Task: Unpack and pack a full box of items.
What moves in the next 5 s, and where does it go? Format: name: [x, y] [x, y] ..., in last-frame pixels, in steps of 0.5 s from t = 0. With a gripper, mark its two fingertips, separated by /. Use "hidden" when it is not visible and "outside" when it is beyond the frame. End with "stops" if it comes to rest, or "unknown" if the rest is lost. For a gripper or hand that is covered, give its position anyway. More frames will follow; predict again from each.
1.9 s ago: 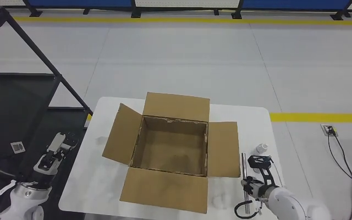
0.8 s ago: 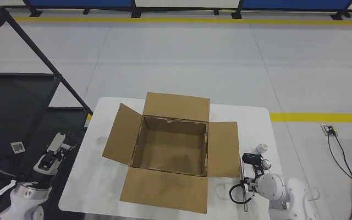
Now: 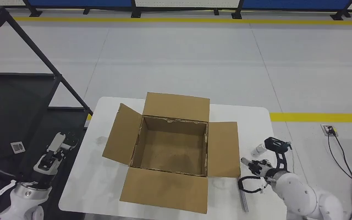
cardboard box: [171, 150] [171, 150] [171, 150] [171, 150] [169, 149] [165, 149] [163, 148] stops
robot's left gripper: [71, 134]/[61, 135] [63, 136]/[52, 137] [60, 138]/[49, 139] [56, 139]/[45, 141] [54, 140]/[42, 141] [52, 141]/[38, 143] [53, 141]/[39, 144] [55, 139]/[42, 141] [57, 138]/[44, 140] [56, 140]/[44, 139] [52, 138]/[38, 137]
robot's right gripper: [240, 159]/[263, 167] [234, 145]/[253, 151] [228, 141]/[240, 145] [224, 138]/[231, 140] [217, 138]/[226, 140] [213, 138]/[222, 140] [209, 136]/[219, 137] [221, 145]/[244, 141] [224, 158]/[247, 149] [226, 169]/[254, 158] [235, 190]/[265, 182]

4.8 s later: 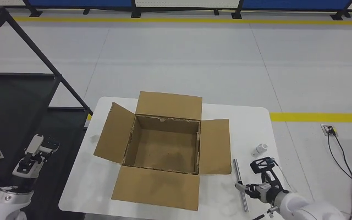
metal rod with black band: [241, 185] [241, 185] [241, 185] [241, 185] [241, 185] [239, 178] [233, 159] [229, 148] hidden hidden [159, 139]
robot's right gripper: [234, 186]/[264, 177] [234, 189]/[264, 181] [227, 186]/[256, 180] [233, 185]/[247, 182] [234, 186]/[245, 184] [239, 183]/[240, 182] [252, 167]/[253, 167] [199, 148]/[201, 147] [155, 132]/[155, 132] [155, 132]/[155, 131] [156, 136]/[157, 135]

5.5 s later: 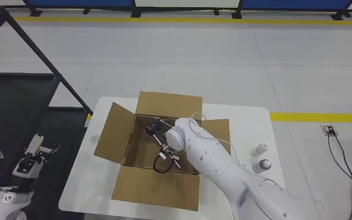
spray can: [262, 166] [262, 166] [262, 166] [262, 166] [262, 166] hidden hidden [262, 166] [261, 166] [260, 155] [214, 136]
robot's right gripper: [164, 150]/[165, 149] [160, 157]/[172, 149] [148, 150]/[164, 135] [133, 137]/[151, 120] [154, 134]/[187, 118] [211, 147]/[249, 147] [248, 161]/[281, 174] [250, 156]/[281, 170] [252, 159]/[272, 169] [263, 156]/[271, 161] [210, 133]/[221, 131]

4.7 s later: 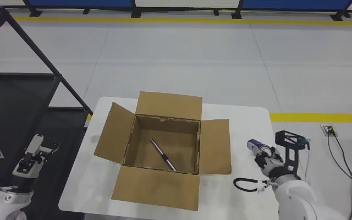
spray can: [260, 148] [184, 128] [177, 134] [169, 140] [167, 143] hidden hidden hidden [167, 143] stops
small white bottle: [260, 150] [260, 150] [260, 150] [260, 150] [260, 150] [260, 150] [260, 150] [260, 150] [260, 150] [257, 143] [254, 133]
robot's right gripper: [255, 147]/[265, 150] [179, 126]/[188, 121] [159, 131]/[165, 126] [162, 143]/[169, 138] [160, 145]/[173, 136] [152, 139]/[170, 126] [152, 134]/[173, 120] [216, 128]/[256, 130] [248, 139]/[282, 154] [248, 143]/[276, 156] [257, 143]/[264, 146]

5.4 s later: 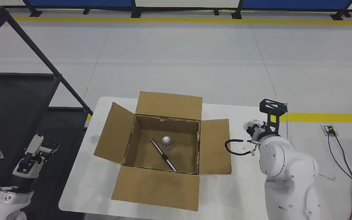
small white bottle: [252, 125] [212, 134] [180, 142] [179, 150] stops
robot's left gripper: [52, 138]/[38, 137] [52, 138]/[38, 137] [52, 138]/[39, 137] [52, 138]/[39, 137] [52, 138]/[38, 137] [62, 140]/[56, 139] [98, 144]/[104, 147] [118, 147]/[127, 155] [127, 146]/[138, 153] [129, 146]/[142, 151] [130, 145]/[141, 145]
robot's right gripper: [250, 124]/[258, 126] [188, 126]/[195, 121] [174, 143]/[180, 139] [175, 149]/[180, 146] [170, 154]/[188, 143] [165, 141]/[196, 127] [194, 137]/[224, 127] [218, 146]/[242, 141] [221, 145]/[231, 138] [220, 142]/[216, 133] [190, 147]/[192, 134]

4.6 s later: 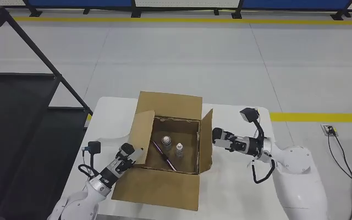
cardboard box: [164, 150] [163, 150] [163, 150] [163, 150] [163, 150] [163, 150] [163, 150] [163, 143] [164, 137] [164, 140] [163, 145]
robot's left gripper: [130, 146]/[142, 150] [131, 145]/[141, 144] [132, 145]/[142, 143] [132, 145]/[142, 143] [111, 142]/[114, 141] [99, 178]/[99, 177] [118, 194]/[119, 199] [121, 187]/[114, 193] [120, 167]/[110, 166] [119, 150]/[113, 143] [123, 145]/[124, 141]
robot's right gripper: [215, 143]/[211, 133] [186, 147]/[189, 135] [171, 147]/[180, 136] [165, 149]/[178, 137] [169, 141]/[179, 127] [172, 133]/[182, 122] [195, 112]/[201, 112] [200, 100]/[210, 108] [196, 100]/[200, 109] [202, 98]/[200, 103] [194, 112]/[190, 113]

